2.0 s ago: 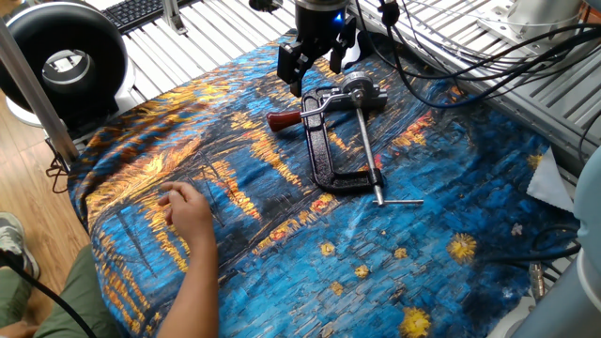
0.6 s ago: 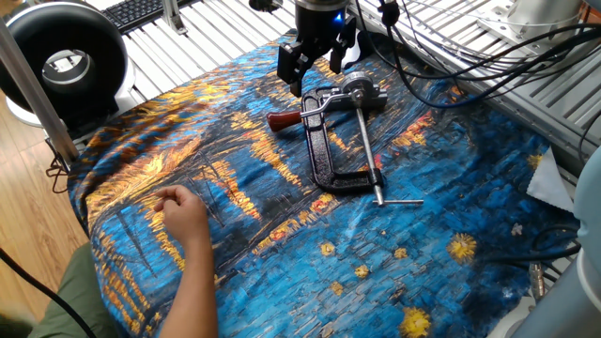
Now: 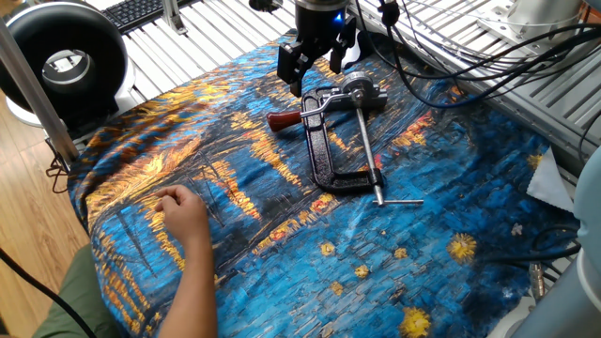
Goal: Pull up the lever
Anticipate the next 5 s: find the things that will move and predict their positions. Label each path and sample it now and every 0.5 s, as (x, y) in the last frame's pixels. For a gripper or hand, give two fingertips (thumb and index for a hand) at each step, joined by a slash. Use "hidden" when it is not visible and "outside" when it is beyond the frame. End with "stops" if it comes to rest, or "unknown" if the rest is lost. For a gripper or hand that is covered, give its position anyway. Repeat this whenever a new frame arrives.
gripper: (297, 94)/(333, 74) (317, 88)/(318, 88) (320, 87)/(320, 87) (321, 87)/(321, 87) (321, 89)/(321, 89) (320, 90)/(320, 90) (311, 90)/(317, 85) (306, 92)/(312, 85) (305, 93)/(314, 82) (301, 92)/(310, 77) (287, 99)/(293, 83)

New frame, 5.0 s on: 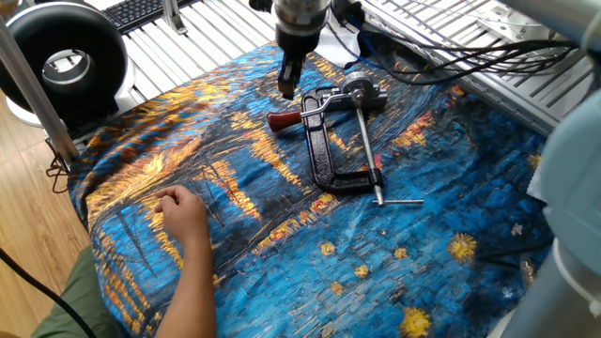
gripper: (287, 99)/(293, 83) (288, 107)/(292, 90) (290, 110)/(293, 93) (281, 115)/(283, 99) (278, 119)/(280, 99) (282, 121)/(283, 98) (276, 124)/(276, 103) (274, 127)/(274, 107) (274, 131)/(273, 112) (274, 132)/(274, 117) (277, 127)/(277, 120)

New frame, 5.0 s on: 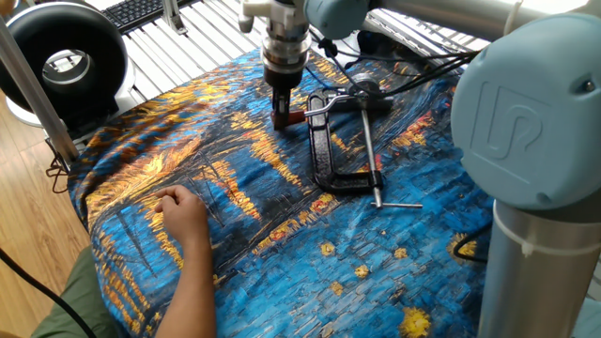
metal lever with red handle: (337, 101) (346, 98) (351, 97) (359, 97) (368, 97) (369, 96) (374, 96) (376, 96) (379, 99) stops
black C-clamp: (346, 151) (349, 151) (352, 153) (358, 155) (364, 158) (364, 158) (366, 159) (368, 160) (370, 163) stops
human hand: (174, 192)/(155, 193) (174, 192)/(155, 193) (174, 192)/(155, 193) (242, 180)/(242, 177) (327, 166)/(351, 157) (326, 166)/(347, 158) (326, 167)/(347, 159) (327, 167)/(348, 160) (330, 169)/(350, 162) stops
gripper: (277, 126)/(277, 120) (284, 109)/(284, 109) (291, 97)/(291, 97) (301, 91)/(301, 91) (313, 87)/(313, 87) (324, 84)/(324, 83) (332, 81)/(332, 80) (333, 84)/(336, 75) (334, 92)/(339, 75) (331, 99)/(338, 77) (337, 98)/(342, 83)

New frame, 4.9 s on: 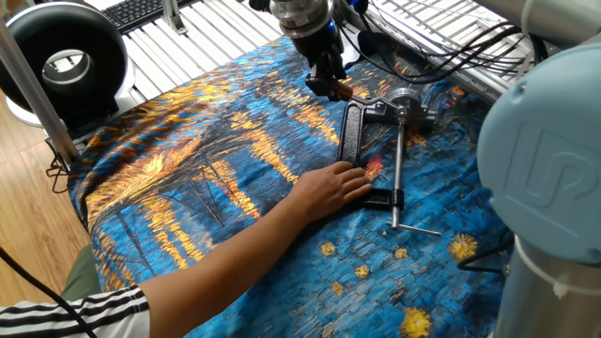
gripper: (334, 99)/(340, 81) (344, 96)/(348, 84) (353, 92)/(353, 91) (319, 130)/(320, 129) (296, 120)/(297, 120) (287, 107)/(288, 106) (294, 101)/(294, 101) (299, 102)/(299, 102) (304, 105)/(304, 105) (315, 108)/(315, 108) (311, 109)/(311, 108)

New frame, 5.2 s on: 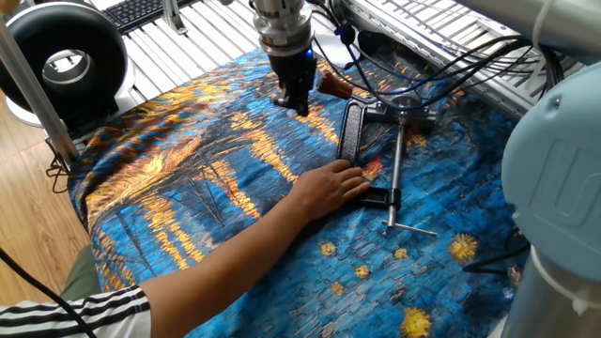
gripper: (302, 115)/(303, 114) (288, 116)/(288, 115) (279, 112)/(279, 112) (286, 109)/(286, 109) (296, 107)/(296, 107) (300, 103)/(300, 103) (306, 100)/(307, 99) (317, 96)/(317, 95) (325, 88)/(325, 87) (339, 86)/(339, 85) (353, 87)/(353, 86)

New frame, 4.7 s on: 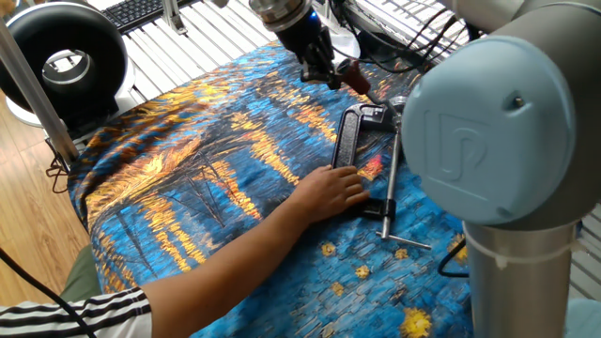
metal lever with red handle: (388, 100) (394, 100) (399, 100) (403, 99) (408, 99) (411, 100) stops
human hand: (330, 167)/(356, 169) (332, 168)/(358, 172) (329, 167)/(356, 170) (327, 166)/(354, 169) (326, 165)/(353, 168) (326, 165)/(353, 168) (326, 165)/(353, 168) (326, 165)/(353, 168) (326, 165)/(353, 168) (323, 167)/(350, 169) (317, 172)/(342, 172)
gripper: (344, 86)/(344, 85) (360, 87)/(360, 87) (376, 86)/(376, 86) (391, 82)/(391, 82) (403, 78)/(403, 78) (411, 78)/(411, 78) (413, 83)/(413, 83) (415, 86)/(415, 86) (415, 89)/(415, 88) (386, 91)/(386, 91) (312, 99)/(312, 99)

